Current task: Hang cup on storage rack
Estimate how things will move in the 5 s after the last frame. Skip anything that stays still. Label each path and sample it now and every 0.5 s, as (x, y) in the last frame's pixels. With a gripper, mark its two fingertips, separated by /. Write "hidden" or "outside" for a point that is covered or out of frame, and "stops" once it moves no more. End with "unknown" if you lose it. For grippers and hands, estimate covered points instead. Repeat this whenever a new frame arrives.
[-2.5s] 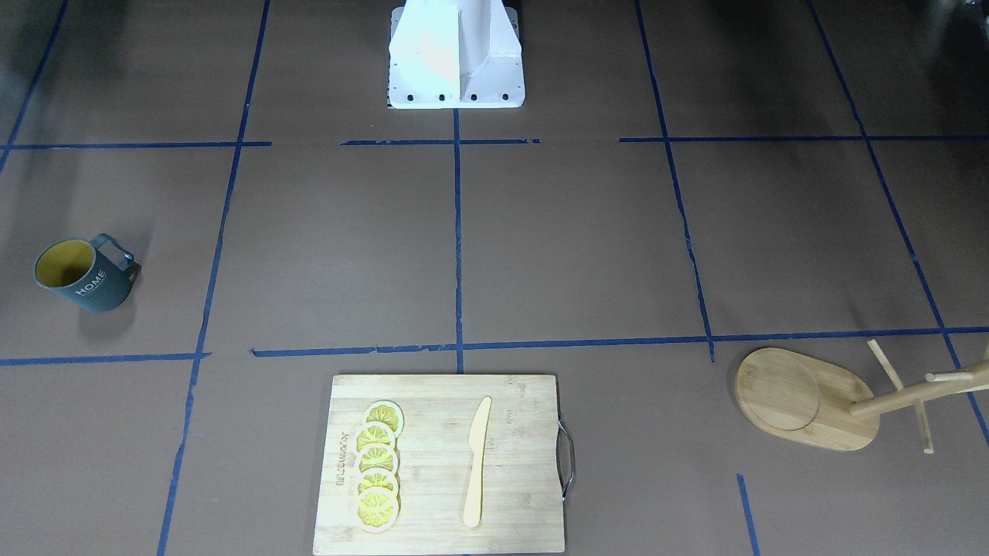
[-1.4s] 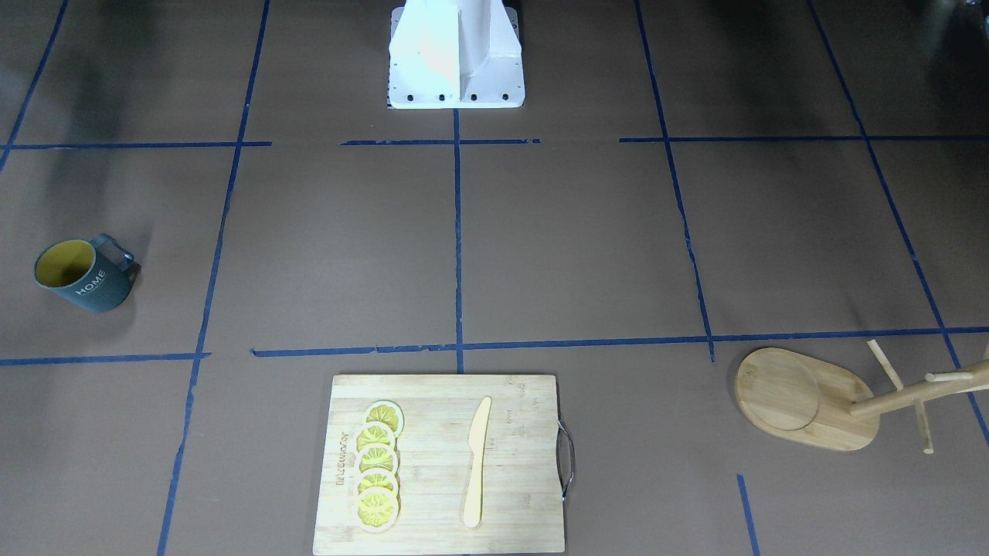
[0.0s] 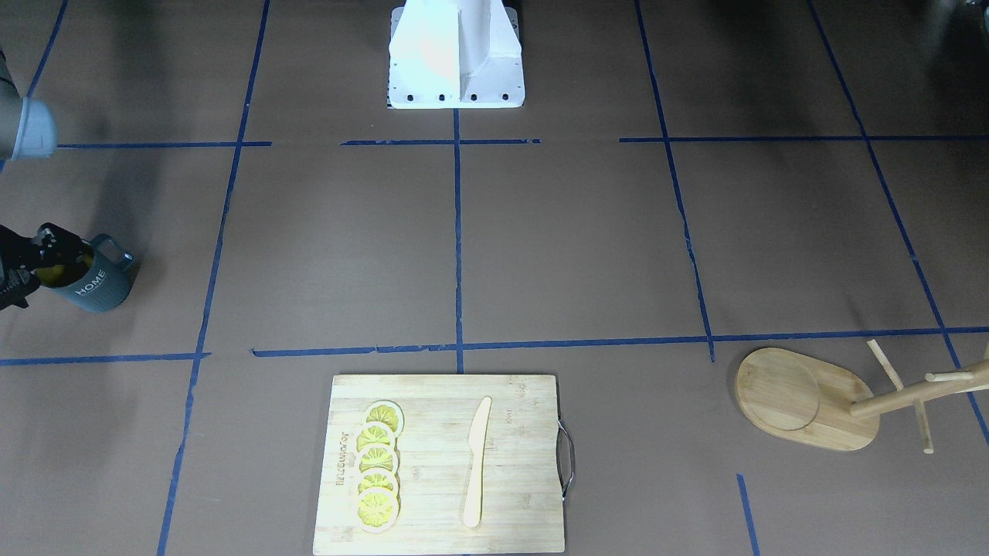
blue mug with yellow interior: (87, 273) (93, 277) (101, 280) (178, 279) (258, 276) (382, 248) (461, 230) (466, 228) stops
robot's right gripper: (84, 266)/(27, 299) (89, 282)/(58, 301) (75, 293)/(72, 295) (117, 301)/(113, 303) (230, 289)/(227, 290) (371, 245)/(369, 246) (442, 230)/(440, 231) (453, 225)/(437, 230) (463, 201)/(407, 217) (339, 249)/(270, 267) (130, 310)/(52, 335)

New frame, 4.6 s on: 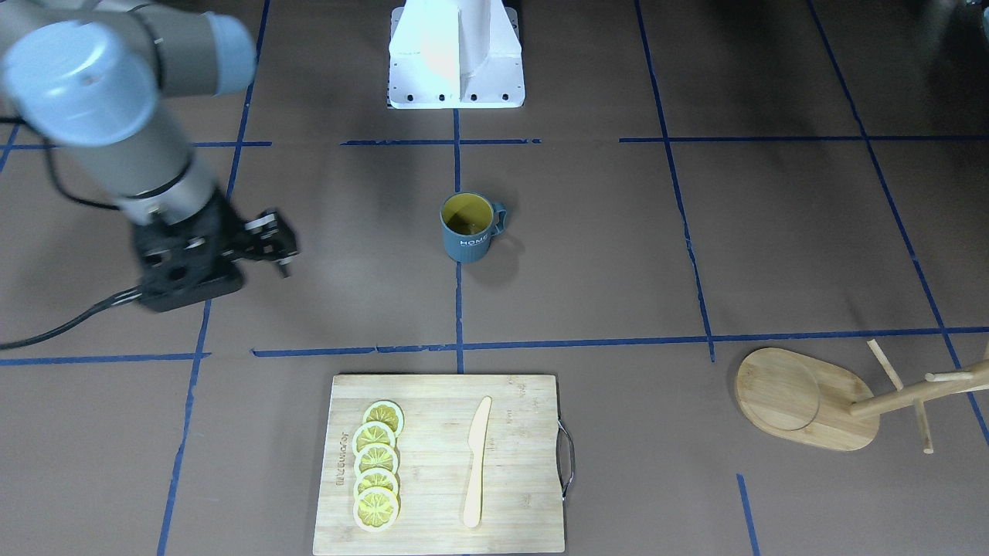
robot's left gripper: outside outside outside outside/(955, 202) (837, 245)/(783, 203) (693, 259)/(653, 213) (570, 246)/(542, 202) (522, 238)/(499, 196) (509, 238)/(487, 197) (499, 235)/(482, 203) (489, 231)/(483, 222)
robot's right gripper: (289, 268)/(217, 288) (72, 312)/outside outside outside outside outside stops

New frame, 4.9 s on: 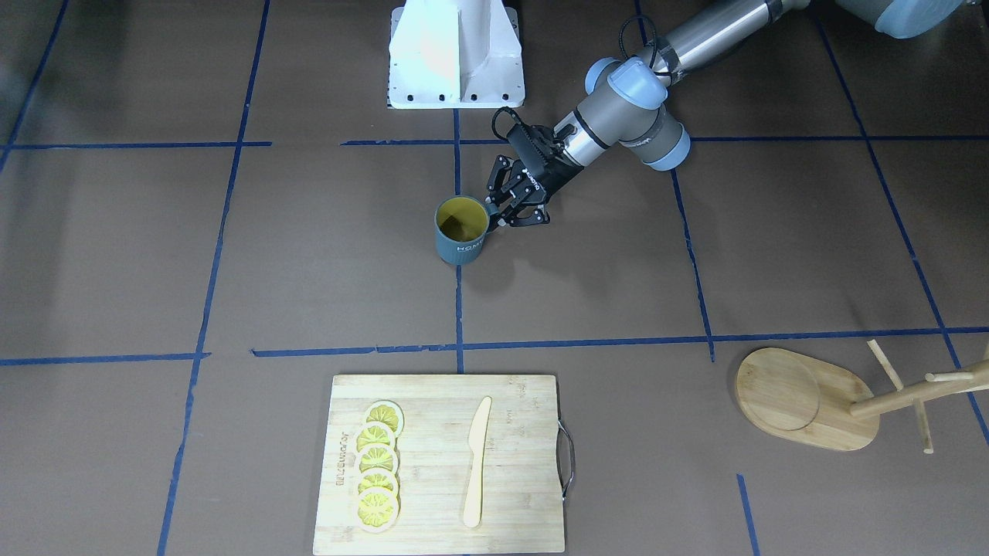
blue mug with yellow interior: (462, 230) (480, 250) (509, 272) (558, 298) (643, 329) (748, 364) (814, 377) (861, 379) (907, 381) (916, 380) (919, 378)
robot's left gripper: (489, 230)/(483, 221) (493, 241)/(486, 231) (515, 259)/(506, 250) (546, 273)/(543, 268) (618, 297)/(626, 297) (725, 324)/(742, 327) (811, 340)/(831, 343) (859, 340)/(881, 343) (889, 339)/(911, 342) (908, 337)/(930, 339) (911, 336)/(931, 338)

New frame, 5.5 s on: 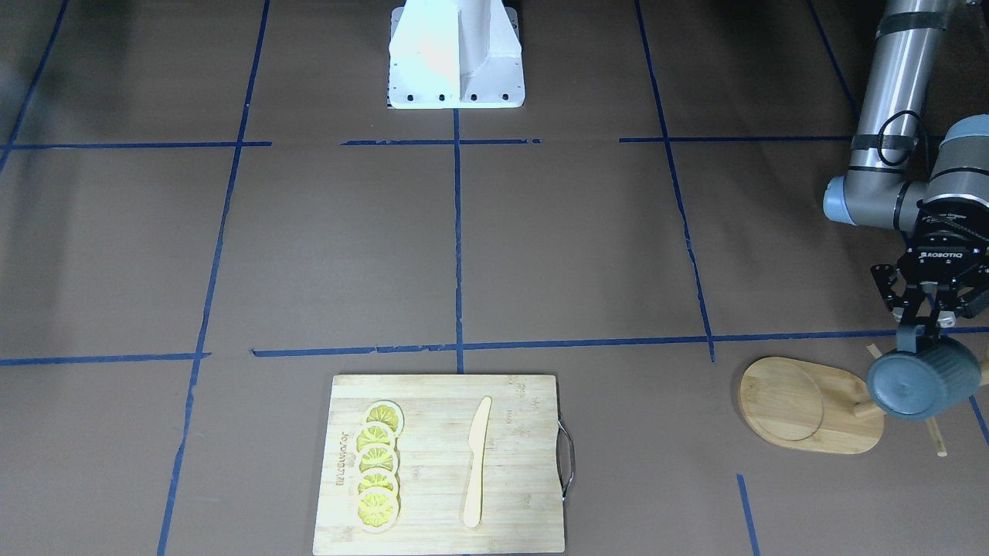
robot's left gripper: (904, 339)/(925, 341) (876, 330)/(956, 339) (890, 294)/(981, 298) (909, 219)/outside (906, 222)/(949, 184) (933, 254)/(911, 220) outside/(953, 257) outside outside outside outside

